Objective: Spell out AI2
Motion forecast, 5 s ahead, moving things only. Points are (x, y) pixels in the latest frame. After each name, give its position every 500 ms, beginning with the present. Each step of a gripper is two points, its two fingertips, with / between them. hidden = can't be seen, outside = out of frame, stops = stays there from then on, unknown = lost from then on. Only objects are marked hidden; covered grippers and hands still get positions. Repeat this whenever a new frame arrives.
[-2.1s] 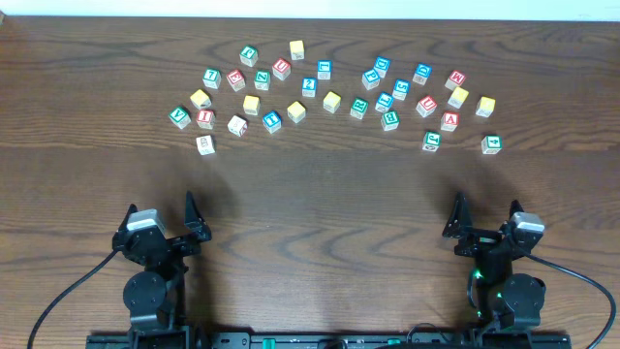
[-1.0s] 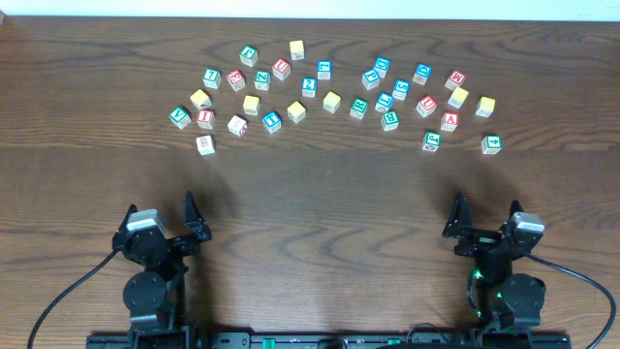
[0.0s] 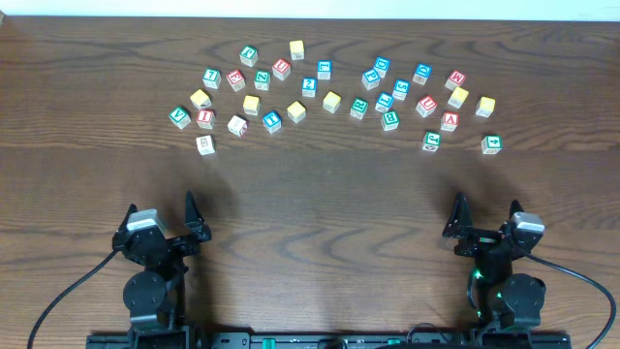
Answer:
robot's left gripper: (136, 206)/(187, 194) (136, 206)/(187, 194) (138, 207)/(189, 194) (139, 207)/(189, 195) (139, 207)/(189, 195) (139, 207)/(189, 195) (147, 205)/(197, 196) (144, 167)/(195, 158) (136, 119)/(190, 109) (182, 110)/(232, 107) (197, 124)/(231, 118)
robot's right gripper: (461, 193)/(510, 200) (461, 193)/(510, 200) (461, 193)/(510, 200) (461, 193)/(510, 200) (461, 193)/(510, 200) (461, 193)/(510, 200) (460, 193)/(510, 200) (460, 193)/(510, 200) (460, 193)/(510, 200) (460, 193)/(510, 200) (447, 198)/(496, 201)

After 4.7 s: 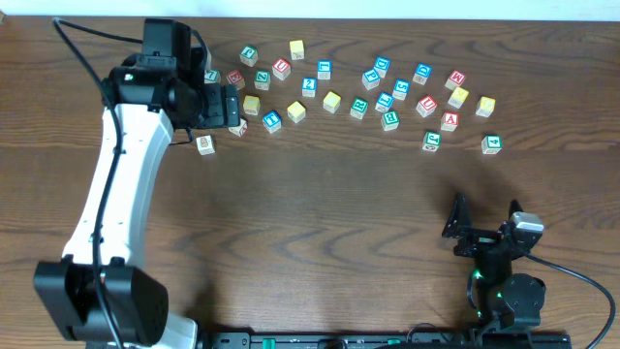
robot's left gripper: (188, 112)/(235, 109) (196, 123)/(225, 116) (216, 110)/(226, 108) (211, 97)/(222, 96) (212, 92)/(215, 92) (209, 108)/(211, 108) (205, 89)/(212, 88) (174, 74)/(214, 71) (175, 75)/(214, 71) stops
robot's right gripper: (459, 193)/(509, 200) (450, 187)/(501, 190) (445, 141)/(497, 147) (434, 108)/(484, 111) (437, 94)/(480, 95) (441, 94)/(475, 96) (438, 94)/(471, 100) (446, 96)/(473, 101) (441, 113)/(465, 118) (445, 109)/(462, 113) (445, 116)/(460, 118)

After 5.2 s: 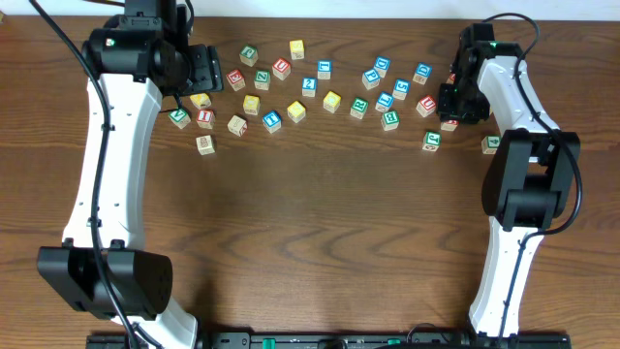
red letter A block: (449, 121) (449, 121) (442, 113) (384, 119) (328, 146) (308, 155) (305, 160) (302, 162) stops
robot's left gripper: (175, 79)/(214, 74) (175, 79)/(214, 74) (175, 79)/(214, 74) (154, 80)/(195, 73) (113, 87)/(154, 75) stops
robot's right gripper: (445, 118)/(458, 120) (448, 118)/(456, 119) (440, 112)/(448, 113) (377, 117)/(384, 117) (324, 146)/(332, 145) (304, 153)/(313, 153) (305, 165)/(313, 166) (300, 160)/(308, 161) (294, 158)/(302, 159) (295, 161)/(305, 162) (292, 162)/(309, 161)

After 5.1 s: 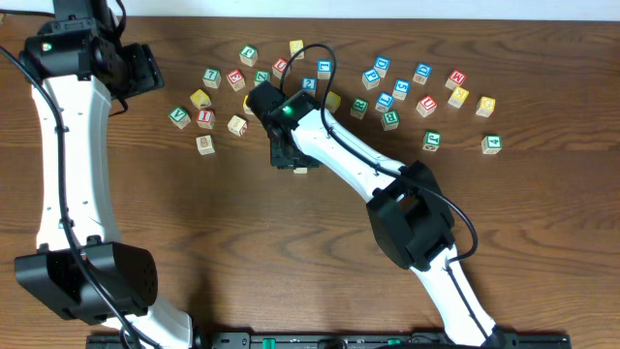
robot's left gripper: (109, 88)/(149, 75) (109, 88)/(149, 75) (109, 88)/(149, 75) (128, 84)/(169, 74) (149, 77)/(190, 70) (180, 97)/(212, 95) (192, 112)/(219, 112) (196, 110)/(219, 110) (197, 110)/(220, 110) (200, 117)/(219, 117) (204, 117)/(215, 117)
robot's right gripper: (291, 161)/(308, 161) (289, 142)/(307, 140) (312, 87)/(340, 84) (318, 79)/(349, 77) (331, 77)/(363, 76) (332, 83)/(365, 82) stops

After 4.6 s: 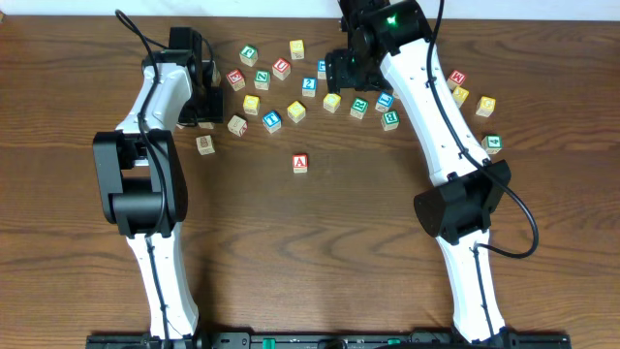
red letter I block: (205, 118) (208, 119) (206, 105) (276, 119) (321, 151) (323, 161) (320, 162) stops
robot's left gripper: (200, 117)/(219, 117) (204, 117)/(215, 117) (198, 102)/(210, 102) (275, 112)/(288, 113) (324, 150)/(337, 152) (317, 156)/(329, 157) (317, 159)/(328, 159) (314, 158)/(325, 157) (313, 161)/(325, 160) stops
robot's right gripper: (333, 85)/(368, 83) (335, 85)/(370, 83) (364, 73)/(399, 74) (420, 58)/(459, 65) (423, 61)/(464, 68) stops

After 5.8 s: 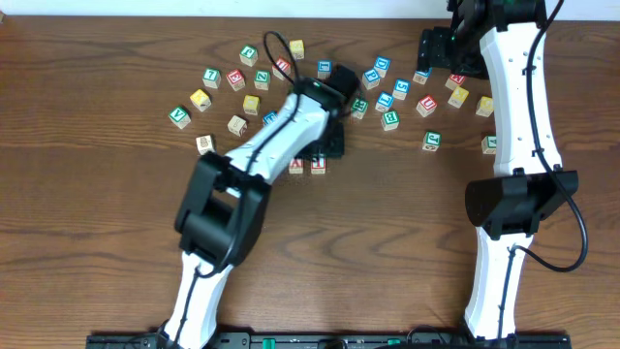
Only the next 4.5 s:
blue number 2 block: hidden hidden (309, 87) (309, 87) (309, 87) (309, 87) (309, 87) (310, 88) (316, 81) (343, 74)
robot's left gripper: (307, 151)/(328, 151) (250, 88)/(275, 84) (170, 90)/(194, 80) (146, 104)/(169, 93) stops
robot's right gripper: (423, 66)/(466, 72) (401, 56)/(442, 60) (325, 38)/(364, 36) (290, 72)/(318, 71) (296, 72)/(320, 73) (300, 75)/(316, 76) (302, 77)/(316, 77) (306, 80)/(316, 80) (312, 75)/(320, 75) (338, 54)/(349, 53)

